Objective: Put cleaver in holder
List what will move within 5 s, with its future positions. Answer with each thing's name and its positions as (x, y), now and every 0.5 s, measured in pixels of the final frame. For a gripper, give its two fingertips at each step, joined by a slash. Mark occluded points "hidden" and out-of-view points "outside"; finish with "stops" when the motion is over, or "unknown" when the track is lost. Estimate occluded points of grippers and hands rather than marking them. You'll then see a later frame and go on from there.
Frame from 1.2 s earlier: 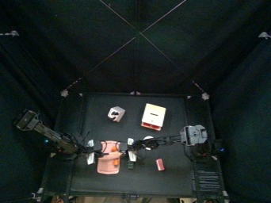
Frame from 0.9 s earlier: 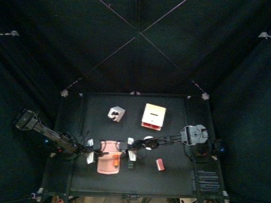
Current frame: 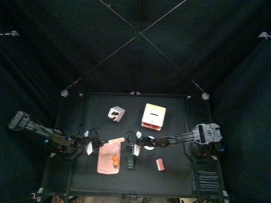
toy cleaver with wooden blade: (113, 141) (112, 134) (108, 129) (105, 125) (103, 120) (102, 118) (103, 116) (103, 115) stops
robot's left gripper: (102, 142)/(103, 145) (102, 138)/(103, 141) (98, 134)/(100, 137) (94, 128)/(96, 130) (93, 123)/(96, 126) (95, 121)/(97, 123) (98, 118)/(100, 121) (97, 117)/(100, 119) stops
robot's right gripper: (125, 151)/(126, 142) (129, 144)/(132, 136) (131, 139)/(135, 132) (133, 136)/(138, 129) (133, 127)/(139, 121) (133, 126)/(138, 120) (135, 128)/(141, 123) stops

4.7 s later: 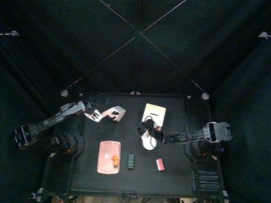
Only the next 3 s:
toy cleaver with wooden blade: (105, 114) (105, 114) (107, 114) (109, 113) (113, 112) stops
robot's left gripper: (98, 116)/(101, 118) (98, 116)/(101, 119) (99, 116)/(101, 119) (102, 115)/(104, 118) (105, 112)/(108, 114) (107, 108)/(111, 113) (107, 106)/(113, 112)

